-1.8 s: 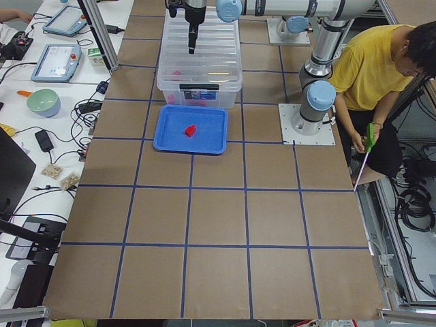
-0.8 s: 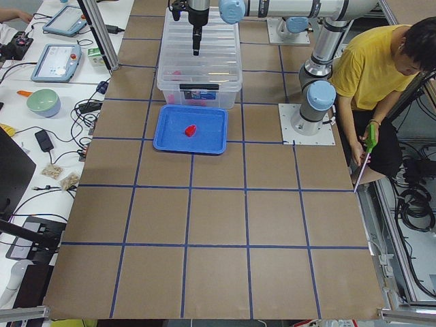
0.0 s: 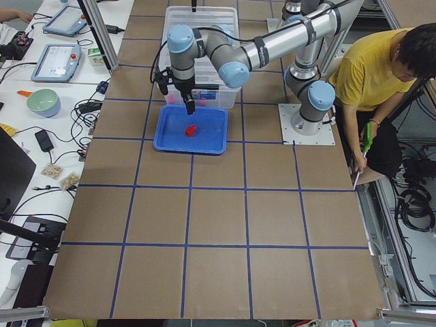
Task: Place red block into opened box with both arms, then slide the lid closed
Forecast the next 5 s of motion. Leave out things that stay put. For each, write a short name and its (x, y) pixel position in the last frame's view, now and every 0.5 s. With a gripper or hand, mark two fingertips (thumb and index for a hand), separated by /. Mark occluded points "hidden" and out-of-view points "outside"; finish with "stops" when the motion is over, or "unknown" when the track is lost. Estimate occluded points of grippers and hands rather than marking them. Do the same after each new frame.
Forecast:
red block: (190, 130) (190, 130) (190, 130) (189, 129) (187, 123) (185, 117) (185, 105) (189, 85) (193, 65) (196, 70) (198, 75)
clear ribbed plastic lid: (200, 44) (200, 42) (200, 39) (200, 36) (201, 30) (201, 25) (201, 21) stops
hand of person in yellow on the left: (365, 164)/(360, 173) (365, 161)/(363, 167) (365, 157)/(363, 163) (365, 152)/(362, 159) (368, 145)/(364, 153) (371, 138)/(365, 148) (372, 135)/(365, 145) (369, 138)/(365, 146) (367, 141)/(364, 147) stops
robot's left gripper: (190, 113)/(184, 96) (189, 136)/(180, 122) (189, 136)/(178, 124) (193, 137)/(182, 126) (193, 136)/(186, 129) (188, 131)/(184, 126) (183, 104)/(180, 99) (187, 77)/(184, 72) (192, 69)/(190, 64) (196, 77)/(194, 72) (197, 80)/(195, 75)
robot's right gripper: (195, 13)/(196, 5) (195, 12)/(195, 3) (195, 9)/(195, 1) (195, 6)/outside (195, 3)/outside outside outside outside outside outside outside

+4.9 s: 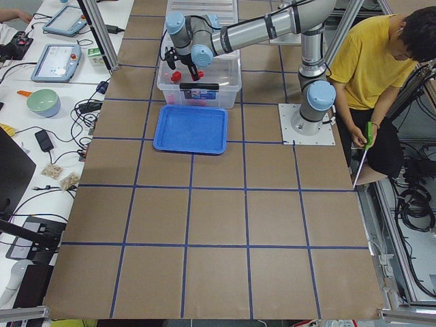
clear ribbed plastic lid: (201, 19) (201, 19) (201, 19) (201, 19) (201, 19) (201, 19) (201, 20) (201, 21) (201, 24) (201, 28) (201, 34)
robot's left gripper: (197, 80)/(195, 75) (195, 80)/(191, 69) (192, 60)/(187, 46) (199, 51)/(199, 38) stops
robot's right gripper: outside outside outside outside outside outside outside outside outside outside (202, 2)/outside

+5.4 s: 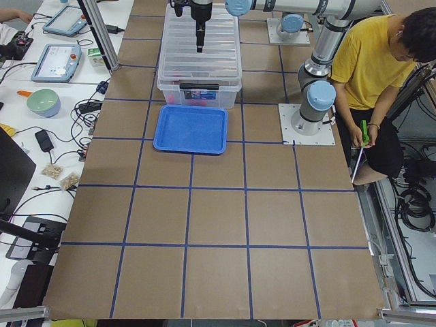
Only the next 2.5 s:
robot's right gripper: (201, 6)/outside (200, 8)/outside outside outside outside outside

